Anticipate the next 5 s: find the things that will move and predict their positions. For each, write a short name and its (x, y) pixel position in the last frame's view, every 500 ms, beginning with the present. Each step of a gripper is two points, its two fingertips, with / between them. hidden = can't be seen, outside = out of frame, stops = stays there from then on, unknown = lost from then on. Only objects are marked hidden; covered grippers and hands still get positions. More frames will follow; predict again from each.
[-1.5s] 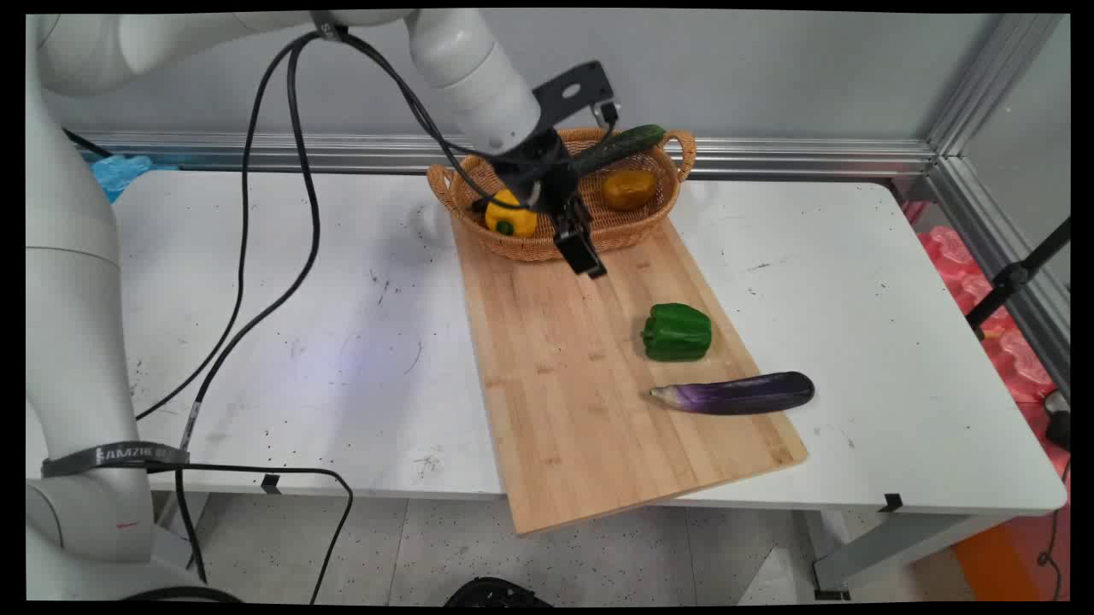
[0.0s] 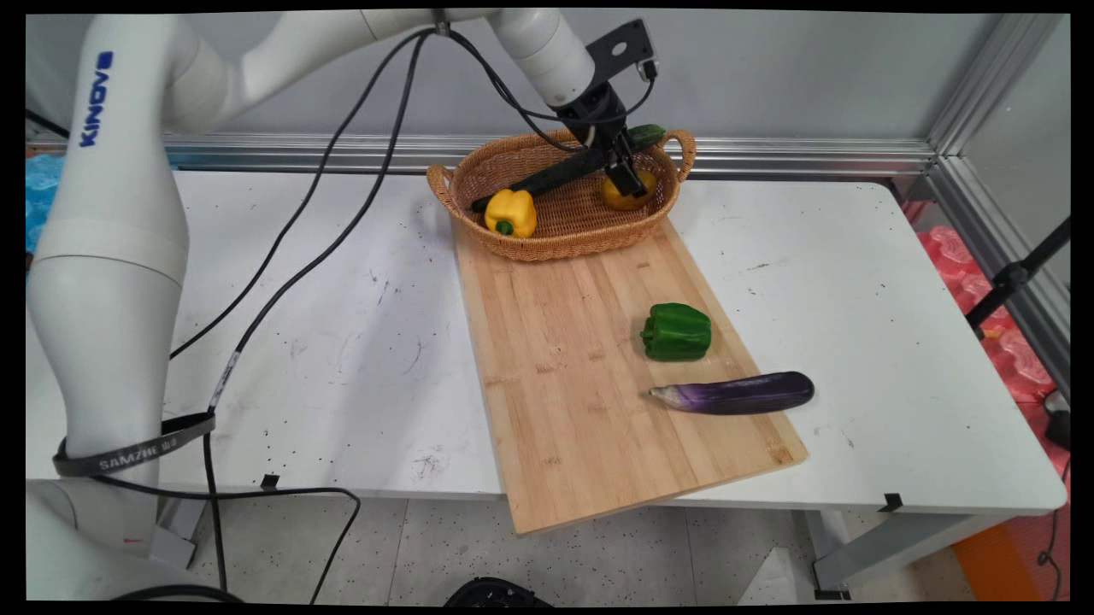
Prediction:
orange-brown potato: (629, 188) (629, 188) (629, 188) (633, 185) (644, 173) (657, 168) (671, 172) (653, 227) (612, 290) (593, 323) (583, 345)
black robot gripper: (639, 195)/(626, 164) (636, 202)/(624, 169) (636, 208)/(624, 174) (637, 206)/(628, 175) (647, 193)/(638, 162) (663, 189)/(651, 157) (683, 194)/(669, 160) (663, 250)/(651, 213) (620, 316)/(609, 277) (597, 349)/(588, 309) (585, 371)/(577, 330)

